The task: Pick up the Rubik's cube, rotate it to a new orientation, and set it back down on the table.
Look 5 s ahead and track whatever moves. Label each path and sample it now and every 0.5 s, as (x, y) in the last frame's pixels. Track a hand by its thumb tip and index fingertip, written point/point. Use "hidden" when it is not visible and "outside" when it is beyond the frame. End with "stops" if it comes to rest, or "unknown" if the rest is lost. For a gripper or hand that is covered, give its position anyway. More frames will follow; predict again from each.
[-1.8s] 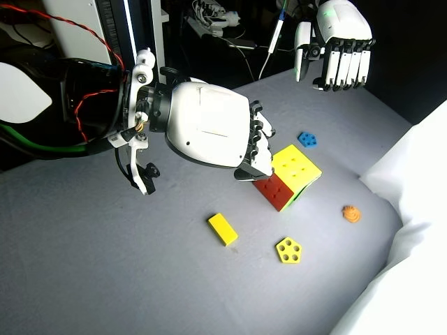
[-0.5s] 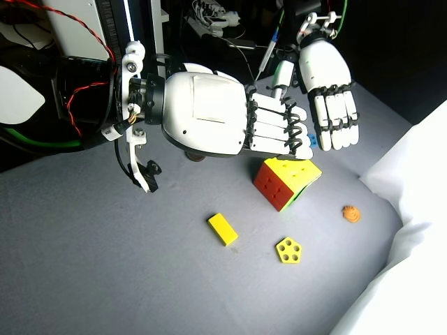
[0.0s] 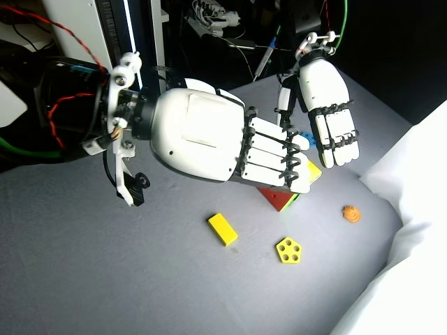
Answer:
left robot hand: (254, 128)/(307, 145) (253, 124)/(306, 139) (252, 121)/(305, 133) (251, 117)/(305, 127) stops
right robot hand: (281, 133)/(328, 166) (281, 138)/(326, 175) (281, 144)/(324, 183) (280, 150)/(322, 192) (281, 152)/(323, 193) (280, 154)/(321, 196) (279, 156)/(318, 200) (279, 156)/(318, 201) (278, 155)/(316, 199) (278, 153)/(314, 197) (277, 151)/(311, 194)

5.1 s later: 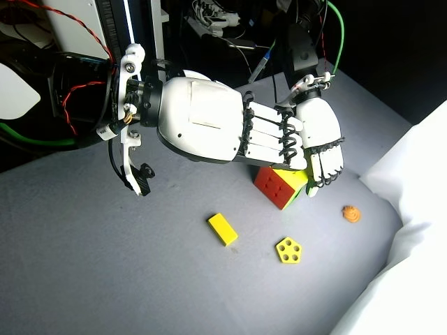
Rubik's cube: (287, 176) (289, 170) (291, 161) (297, 154) (296, 154) (295, 153) (295, 153) (297, 151) stops
left robot hand: (248, 117)/(301, 127) (241, 108)/(300, 112) (237, 118)/(286, 120) (241, 116)/(284, 116) (242, 122)/(281, 121) (243, 128)/(278, 125) (243, 131)/(277, 128) (238, 132)/(269, 130) (235, 136)/(266, 135) (235, 138)/(267, 138) (236, 139)/(269, 139)
right robot hand: (277, 151)/(311, 194) (276, 141)/(314, 190) (273, 133)/(316, 183) (276, 129)/(327, 176) (275, 129)/(325, 175) (274, 128)/(324, 175) (274, 128)/(323, 174) (273, 130)/(327, 174) (273, 132)/(329, 174) (275, 133)/(332, 173) (277, 133)/(334, 173)

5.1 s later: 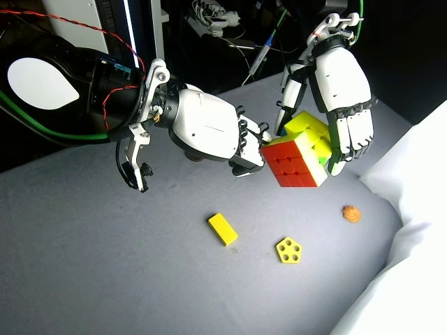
Rubik's cube: (300, 151) (301, 151) (303, 151) (304, 151) (306, 152) (309, 152) (306, 152) (295, 152) (284, 156) (273, 159) (271, 161)
left robot hand: (237, 140)/(269, 139) (237, 141)/(270, 140) (239, 142)/(270, 142) (240, 143)/(271, 144) (241, 146)/(271, 148) (239, 150)/(269, 154) (236, 150)/(266, 155) (226, 135)/(259, 140) (232, 130)/(272, 143) (237, 125)/(282, 135) (237, 124)/(284, 133)
right robot hand: (277, 133)/(335, 173) (279, 134)/(335, 173) (280, 133)/(337, 173) (281, 133)/(339, 172) (283, 133)/(342, 172) (285, 134)/(345, 172) (283, 133)/(342, 172) (273, 131)/(327, 174) (266, 136)/(313, 176) (258, 140)/(297, 177) (257, 142)/(295, 177)

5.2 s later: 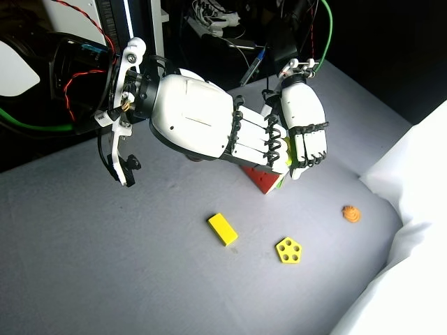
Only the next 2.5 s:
left robot hand: (237, 124)/(284, 133) (237, 124)/(283, 134) (237, 126)/(282, 136) (236, 126)/(279, 136) (231, 128)/(261, 133) (228, 129)/(248, 135)
right robot hand: (258, 142)/(295, 177) (257, 142)/(298, 178) (252, 138)/(305, 179) (247, 130)/(294, 171) (252, 117)/(278, 144) (248, 94)/(270, 114)

